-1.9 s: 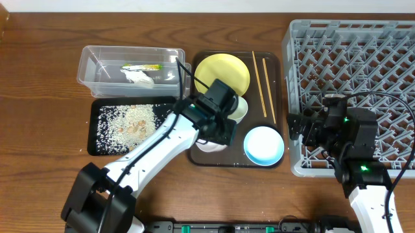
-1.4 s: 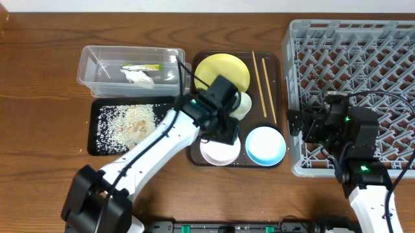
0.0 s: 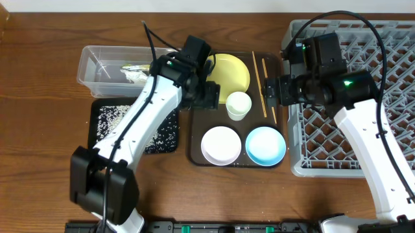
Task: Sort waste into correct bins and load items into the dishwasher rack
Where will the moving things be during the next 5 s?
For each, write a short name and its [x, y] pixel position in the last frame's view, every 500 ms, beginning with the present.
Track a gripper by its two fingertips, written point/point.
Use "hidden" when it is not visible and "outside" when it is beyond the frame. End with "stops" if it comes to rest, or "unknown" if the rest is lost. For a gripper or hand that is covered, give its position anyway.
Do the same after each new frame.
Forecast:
white cup: [239, 106] [239, 106] [236, 99] [229, 84] [221, 69] [220, 66] [222, 66] [228, 66] [253, 77] [304, 111] [325, 125]
robot's left gripper: [197, 101]/[218, 103] [213, 103]/[232, 107] [223, 107]/[230, 109] [218, 87]/[218, 87] [215, 72]/[215, 72] [212, 71]/[212, 70] [219, 75]/[220, 75] [218, 74]/[221, 73] [200, 65]/[206, 62] [194, 71]/[204, 68] [194, 75]/[205, 73]
robot's right gripper: [263, 91]/[296, 86] [264, 91]/[297, 86] [264, 91]/[297, 86] [259, 83]/[290, 79] [237, 64]/[249, 50] [253, 65]/[253, 49] [229, 79]/[223, 55] [227, 75]/[223, 62] [260, 68]/[266, 68] [310, 115]/[330, 118] [321, 122]/[341, 126]

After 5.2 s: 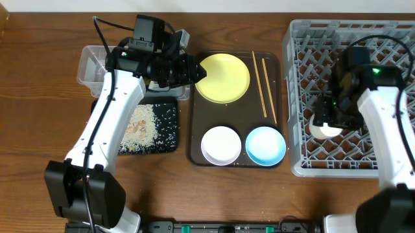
pink bowl: [220, 146] [220, 146] [220, 146] [220, 146] [220, 146] [218, 145] [206, 143] stops
white cup: [326, 126] [322, 133] [320, 135] [314, 134] stops
blue bowl: [265, 146] [265, 146] [265, 146] [265, 146] [265, 146] [263, 145] [259, 126] [287, 74] hidden [328, 40] [326, 39]
robot's left gripper: [194, 75]/[206, 73] [194, 75]/[206, 73] [194, 75]/[206, 73] [170, 83]/[185, 81] [163, 82]/[178, 81] [162, 82]/[179, 80] [161, 82]/[180, 80] [156, 82]/[185, 80] stops
robot's right gripper: [317, 123]/[337, 126] [305, 122]/[337, 126] [299, 100]/[329, 104] [254, 96]/[280, 92] [257, 127]/[276, 121] [263, 135]/[273, 131] [269, 131]/[269, 131] [329, 60]/[329, 60] [351, 36]/[351, 36] [337, 37]/[337, 37] [337, 29]/[337, 29]

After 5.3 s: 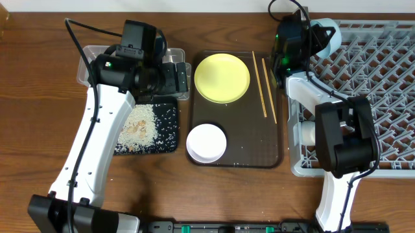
pink bowl: [206, 143] [206, 143] [206, 143] [206, 143] [206, 143] [206, 143] [219, 121] [255, 86] [328, 78] [347, 82] [338, 84]
blue bowl: [325, 38] [320, 41] [313, 56] [307, 61] [307, 61] [307, 61] [307, 61] [307, 61] hidden [307, 61] [307, 61]
robot's left gripper: [154, 82]/[187, 80] [154, 82]/[187, 80] [154, 82]/[187, 80] [154, 82]/[187, 80] [110, 69]/[145, 60] [106, 69]/[141, 59] stops
robot's right gripper: [334, 30]/[334, 30] [323, 33]/[329, 29] [301, 36]/[316, 26] [278, 55]/[301, 40] [228, 75]/[250, 70] [209, 130]/[223, 128] [218, 133]/[218, 133] [281, 81]/[281, 81] [364, 86]/[364, 86] [354, 74]/[354, 74] [340, 75]/[340, 75]

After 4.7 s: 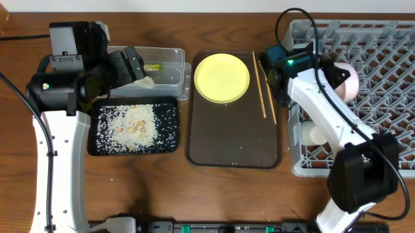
pink bowl: [343, 83] [334, 84] [335, 85] [340, 84] [344, 84] [340, 85] [328, 89] [322, 91] hidden hidden hidden
robot's right gripper: [348, 74]/[348, 74] [338, 75]/[338, 75] [339, 76]/[339, 76] [341, 74]/[341, 74] [348, 74]/[348, 74] [343, 77]/[343, 77] [323, 82]/[328, 76] [305, 72]/[315, 60] [239, 63]/[267, 39] [232, 73]/[251, 72] [239, 89]/[252, 93]

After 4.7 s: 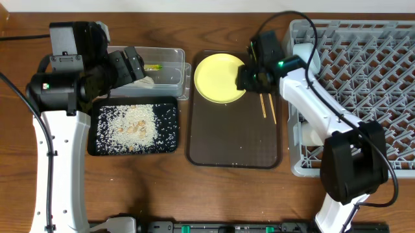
yellow plate: [222, 78] [221, 86] [219, 93] [292, 48] [332, 39] [347, 53] [350, 55] [350, 55] [343, 50] [343, 48] [343, 47]
robot's right gripper: [237, 82]/[251, 84] [239, 95]/[250, 98] [246, 101]/[246, 101] [309, 36]/[309, 36] [388, 41]/[388, 41] [383, 45]/[383, 45] [396, 35]/[396, 35] [388, 36]/[388, 36] [363, 38]/[378, 36] [333, 24]/[374, 20] [247, 35]/[280, 31]

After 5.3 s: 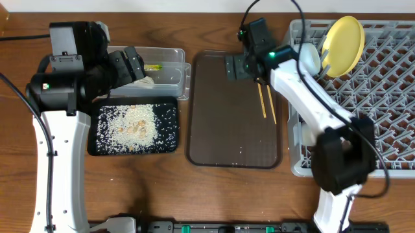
wooden chopstick: [259, 84] [259, 84] [258, 88] [261, 92] [302, 96] [344, 101] [334, 119] [329, 120] stops
robot's right gripper: [230, 67]/[260, 63] [243, 78]/[259, 75] [251, 92]/[262, 90] [258, 98]/[258, 98] [304, 64]/[304, 64] [352, 98]/[352, 98] [339, 95]/[355, 96] [281, 53]/[297, 49] [252, 82]/[264, 80] [258, 93]/[270, 91] [262, 94]/[273, 92]

